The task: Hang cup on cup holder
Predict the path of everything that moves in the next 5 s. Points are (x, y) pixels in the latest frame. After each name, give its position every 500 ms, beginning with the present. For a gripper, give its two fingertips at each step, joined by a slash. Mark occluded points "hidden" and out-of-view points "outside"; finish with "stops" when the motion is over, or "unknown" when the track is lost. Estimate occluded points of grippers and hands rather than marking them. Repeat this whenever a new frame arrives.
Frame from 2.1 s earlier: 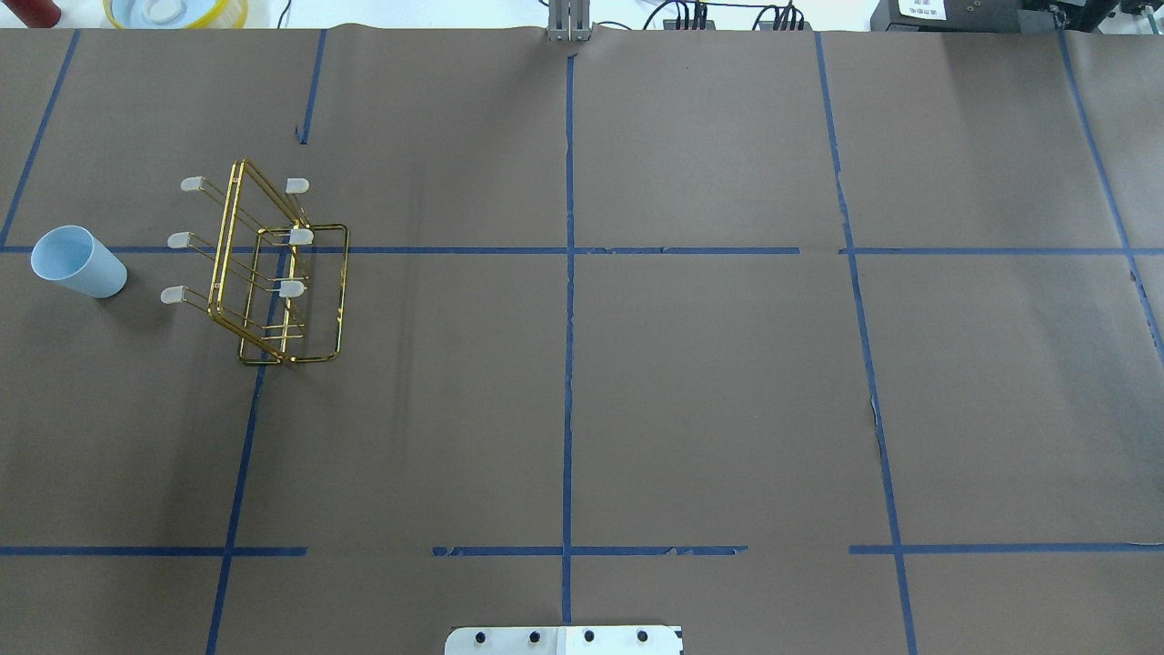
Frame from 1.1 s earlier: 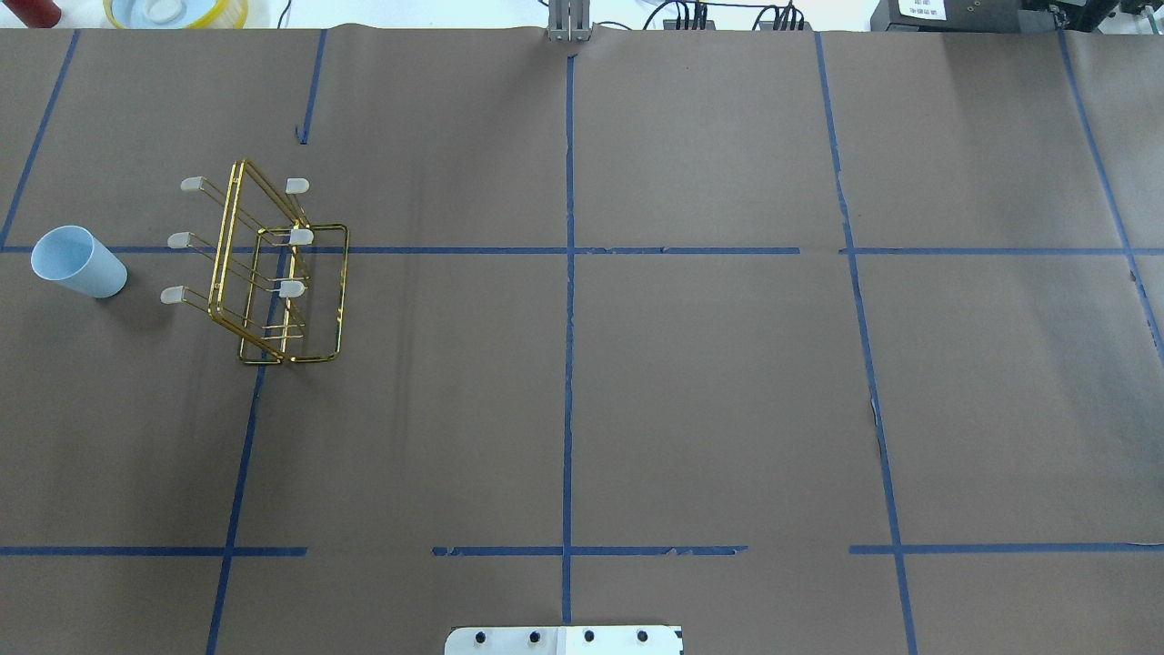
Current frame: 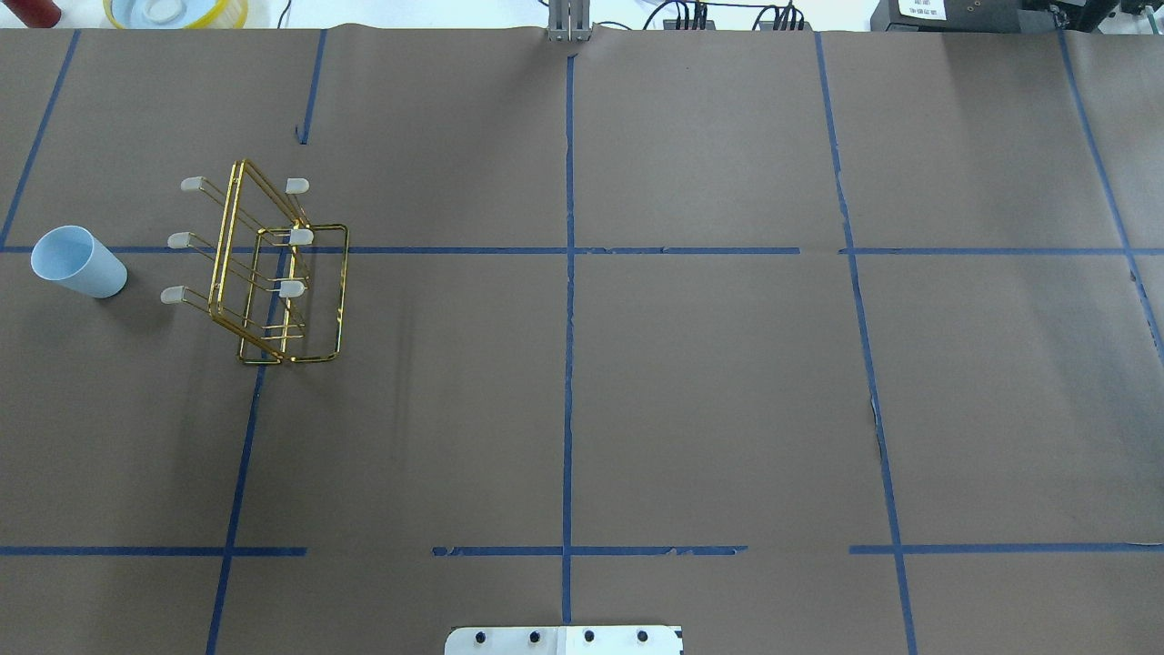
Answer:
robot's left gripper: outside outside outside/(39, 267) (7, 299)/(82, 282) (35, 295)/(107, 277) (30, 279)/(102, 261) (49, 278)/(119, 259) (61, 285)/(130, 268) (49, 287)/(119, 270) (51, 280)/(120, 262) (42, 267)/(111, 248)

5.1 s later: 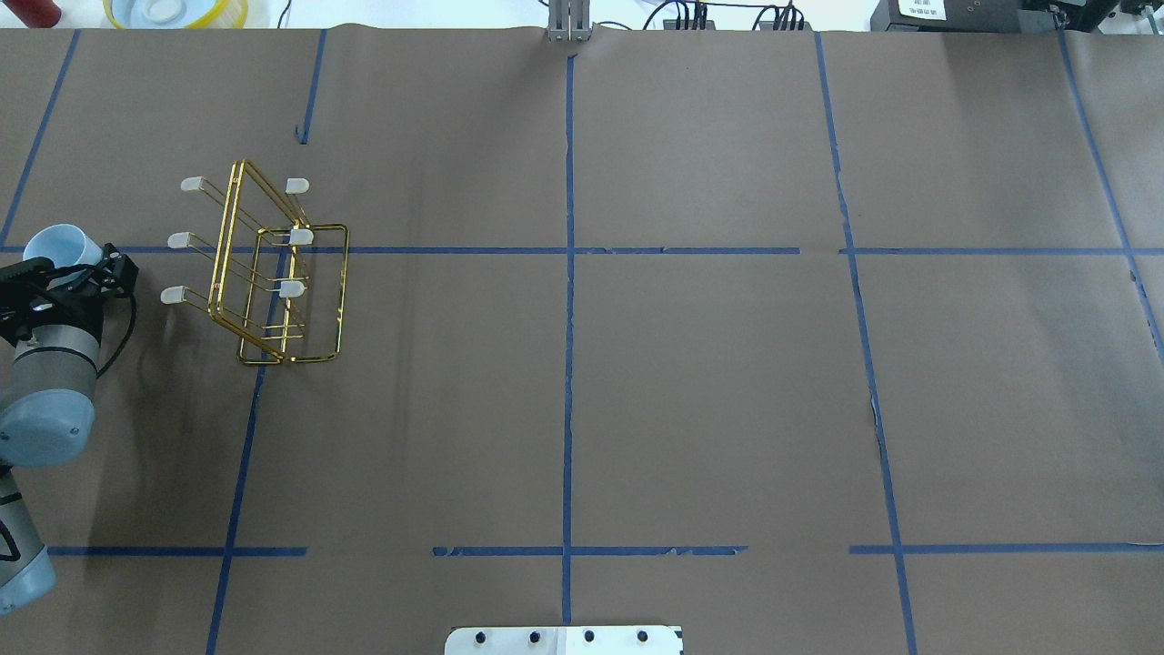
light blue cup: (69, 258) (64, 252) (40, 223) (14, 191) (7, 173) (3, 163) (3, 168) (2, 172) (24, 199) (51, 232) (81, 247)
robot's left gripper: (43, 266)/(112, 247) (55, 256)/(105, 242) (33, 223)/(83, 206) (2, 189)/(47, 173) outside/(5, 142) (14, 157)/outside (21, 155)/outside (21, 155)/outside (57, 182)/outside (104, 232)/(37, 200) (127, 233)/(60, 211)

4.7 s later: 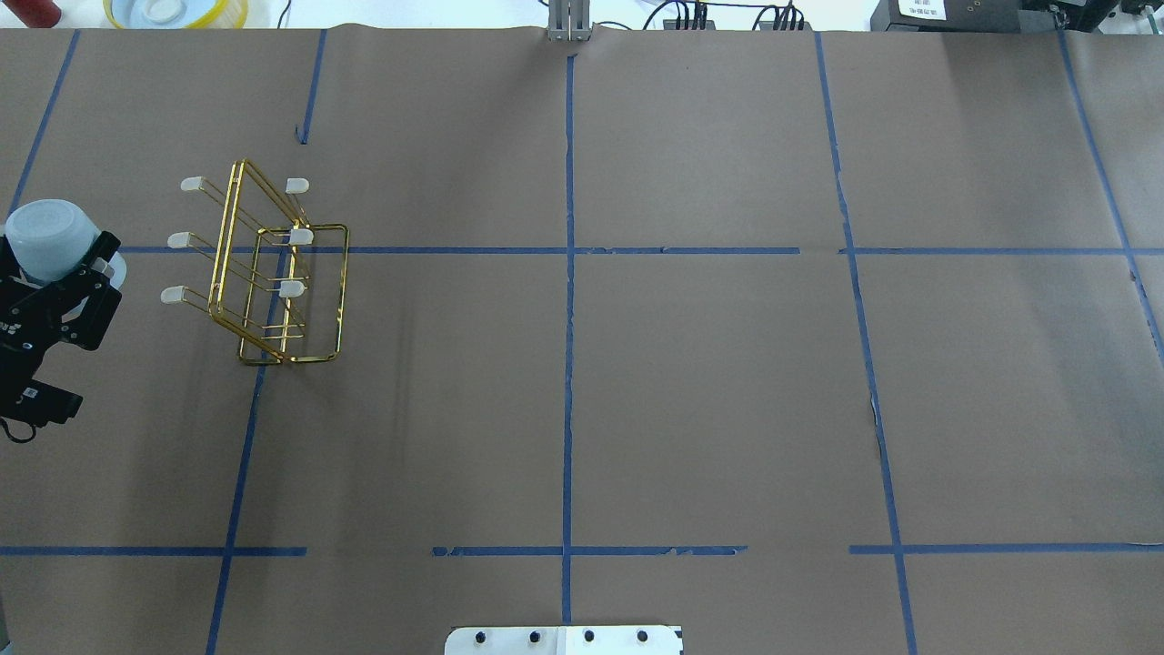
light blue cup: (62, 246) (95, 247) (125, 250) (146, 253) (154, 264) (193, 295) (193, 314) stops
robot's left gripper: (113, 236)/(46, 209) (142, 233)/(76, 215) (169, 234)/(105, 219) (194, 236)/(132, 222) (191, 243)/(130, 229) (204, 249)/(126, 231) (197, 245)/(110, 224) (183, 255)/(87, 213) (145, 229)/(50, 164) (57, 177)/outside outside

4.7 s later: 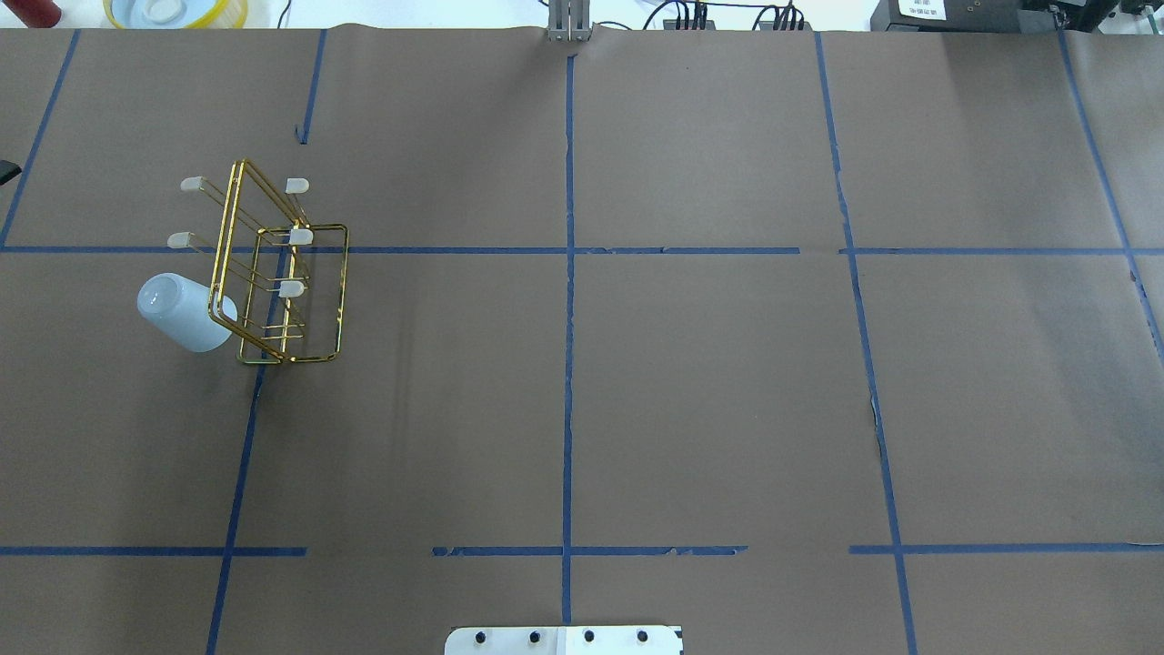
robot's left gripper: (10, 158)/outside outside outside outside outside outside outside outside stops

